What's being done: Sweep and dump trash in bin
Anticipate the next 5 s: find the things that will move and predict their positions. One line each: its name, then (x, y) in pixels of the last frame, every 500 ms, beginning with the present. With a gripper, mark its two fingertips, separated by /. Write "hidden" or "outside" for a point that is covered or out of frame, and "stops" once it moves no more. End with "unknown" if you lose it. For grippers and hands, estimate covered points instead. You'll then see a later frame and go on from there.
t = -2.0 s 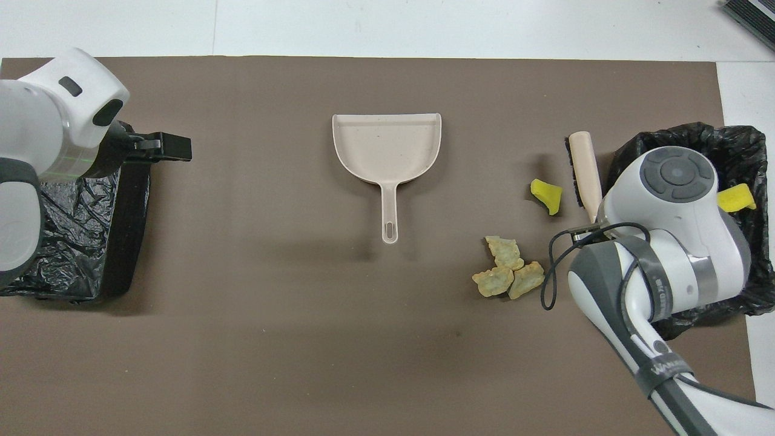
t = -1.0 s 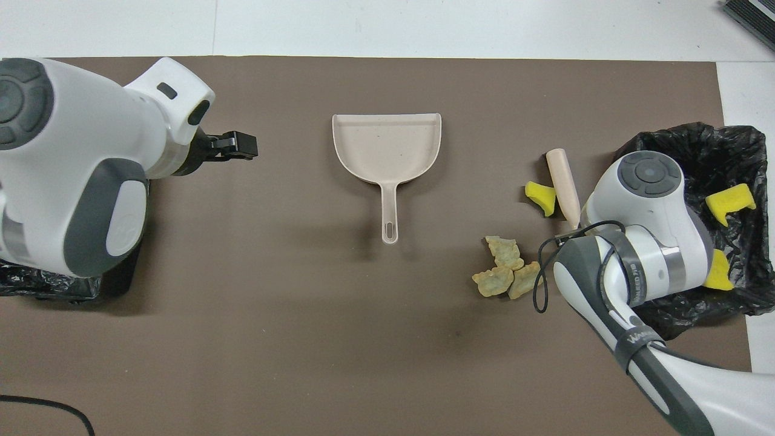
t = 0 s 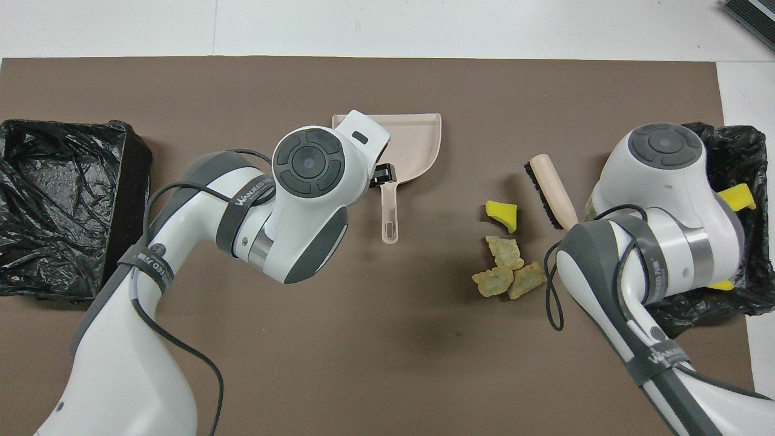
beige dustpan: (387, 162) (387, 162) (387, 162) (387, 162) (366, 146) (334, 141) (315, 184) (300, 245) (322, 274) (320, 278) (322, 267)
beige hand brush: (573, 225) (570, 263) (554, 302) (531, 307) (507, 293) (495, 287) (486, 296) (470, 311) (438, 318) (396, 317) (410, 284)
yellow sponge piece: (503, 216) (503, 216) (503, 216) (503, 216) (502, 213) (500, 211) (499, 211) (502, 214) (516, 229) (516, 229) hidden
croissant piece: (504, 252) (504, 252) (504, 252) (498, 248) (486, 234) (480, 225) (479, 225) (480, 228) (480, 235) (480, 235) hidden
croissant piece: (492, 281) (492, 281) (492, 281) (485, 279) (468, 271) (456, 268) (448, 270) (429, 278) (400, 297) (371, 306) (380, 285)
croissant piece: (527, 280) (527, 280) (527, 280) (518, 276) (497, 264) (484, 257) (474, 261) (456, 271) (420, 280) (383, 274) (389, 259)
robot's left gripper: (378, 176)/(331, 185) (400, 198)/(355, 204) (404, 203)/(360, 209) (403, 210)/(372, 213) (376, 196)/(361, 196) (319, 193)/(303, 187) (269, 229)/(256, 216) (244, 275)/(236, 260) (272, 309)/(265, 294) (274, 315)/(266, 300) (279, 309)/(270, 295)
robot's right gripper: (594, 257)/(581, 261) (592, 304)/(577, 303) (556, 356)/(543, 352) (521, 345)/(509, 339) (493, 326)/(481, 320) (485, 322)/(473, 316) (476, 333)/(464, 327) (468, 350)/(455, 346) (443, 358)/(430, 357) (403, 358)/(389, 356) (407, 330)/(393, 328)

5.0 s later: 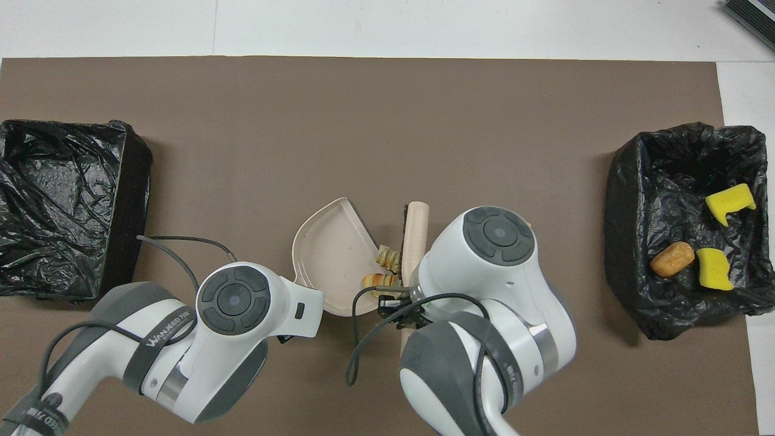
beige dustpan: (322, 266) (321, 265) (321, 265) (321, 265) (321, 265) (321, 265) (321, 265) (321, 265) (316, 259) (269, 229) (179, 188)
beige hand brush: (411, 282) (498, 243) (542, 240) (470, 266) (407, 286) (396, 281) (441, 264) (438, 292) (430, 320) (411, 339) (382, 342)
yellow sponge piece: hidden hidden (515, 229) (448, 245) (381, 261) (348, 260) (352, 260) (352, 260) (348, 252) (302, 216) (209, 167)
croissant piece: hidden (480, 235) (480, 235) (422, 251) (358, 260) (330, 247) (333, 248) (333, 248) (328, 240) (279, 208) (179, 166)
croissant piece: (380, 283) (380, 282) (380, 282) (380, 282) (352, 290) (334, 286) (334, 286) (334, 286) (330, 278) (288, 246) (201, 205)
croissant piece: (390, 258) (409, 246) (409, 246) (385, 247) (349, 236) (334, 222) (334, 222) (334, 222) (328, 214) (273, 182) (166, 138)
robot's left gripper: (278, 308)/(270, 294) (277, 307)/(268, 294) (277, 307)/(268, 294) (277, 308)/(268, 295) (277, 308)/(268, 295) (277, 308)/(268, 295) (277, 308)/(268, 295) (277, 308)/(268, 295) (277, 308)/(268, 295) (238, 273)/(225, 263) (143, 255)/(125, 247)
robot's right gripper: (412, 326)/(398, 324) (512, 275)/(498, 275) (559, 266)/(547, 268) (482, 296)/(470, 297) (410, 328)/(398, 330) (407, 318)/(394, 320) (458, 296)/(445, 298) (449, 332)/(436, 334) (447, 361)/(433, 363) (424, 390)/(410, 392) (390, 383)/(377, 384)

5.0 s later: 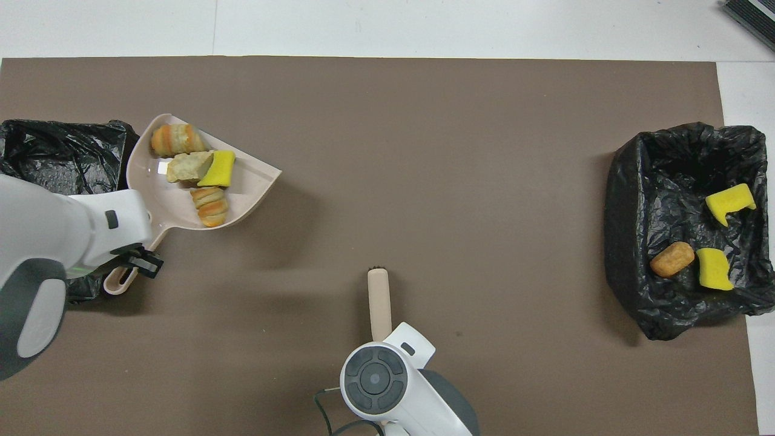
beige dustpan: (189, 189) (82, 175) (12, 219) (1, 224) (0, 230) (0, 228) (0, 208) (0, 164) (6, 128) (52, 109) (133, 107)
beige hand brush: (384, 343) (365, 337) (356, 338) stops
yellow sponge piece: (218, 168) (116, 152) (22, 198) (15, 210) (25, 225) (65, 241) (69, 242) (77, 241) stops
croissant piece: (189, 167) (83, 150) (3, 189) (0, 198) (7, 213) (43, 222) (52, 220) (74, 214) stops
croissant piece: (209, 206) (111, 192) (11, 238) (0, 243) (0, 251) (19, 248) (18, 236) (43, 199) (94, 168) (83, 177) (85, 174)
croissant piece: (176, 139) (68, 123) hidden hidden (4, 185) (55, 149) (61, 145) (61, 145) (61, 145) hidden hidden
robot's left gripper: (151, 256)/(133, 248) (33, 253)/(13, 246) outside outside outside outside outside outside outside outside (83, 178)/(63, 165)
robot's right gripper: (393, 384)/(380, 385) (376, 371)/(357, 373) (409, 340)/(358, 344) (484, 285)/(426, 292) (587, 223)/(531, 237) (682, 210)/(622, 213) (748, 214)/(685, 214) (747, 213)/(682, 214) stops

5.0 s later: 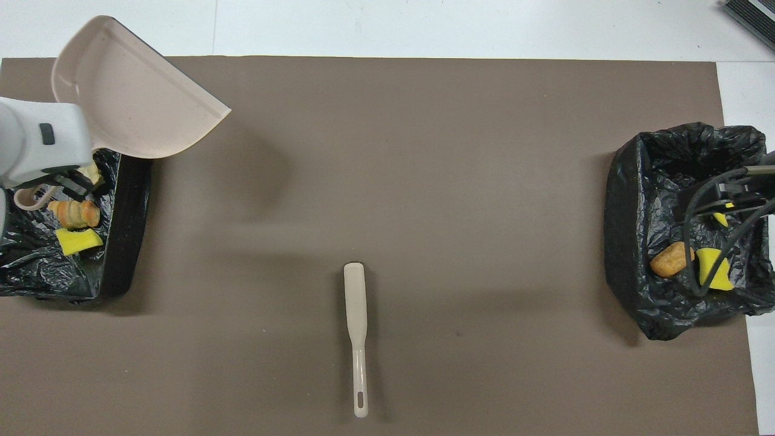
beige dustpan: (125, 105) (219, 123) (298, 142) (343, 157) (357, 173) (363, 179) stops
robot's left gripper: (72, 176)/(52, 163) (179, 192)/(161, 182) (289, 214)/(271, 208) (339, 218)/(323, 215) (354, 228)/(338, 227) (369, 235)/(354, 235) (376, 234)/(346, 234) (372, 228)/(326, 230) (330, 209)/(281, 213) (206, 197)/(149, 199) (123, 208)/(61, 206)

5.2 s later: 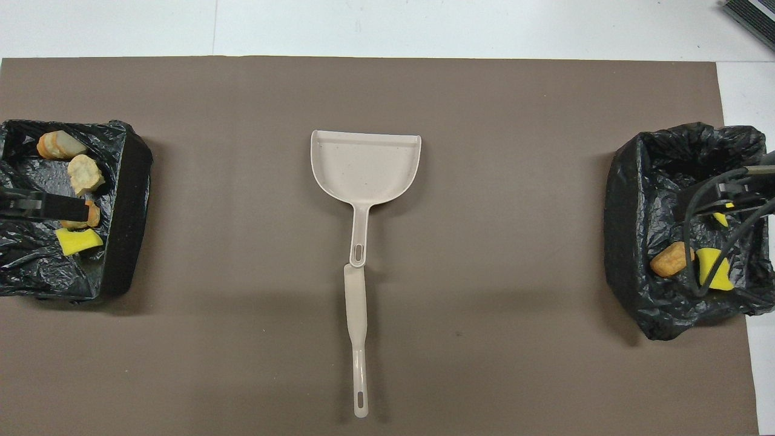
robot's left gripper: (78, 212)/(9, 208) (13, 227)/outside (54, 224)/outside (45, 224)/outside (45, 225)/outside (61, 226)/outside (62, 229)/outside (57, 230)/outside (54, 230)/outside (45, 229)/outside (56, 226)/outside

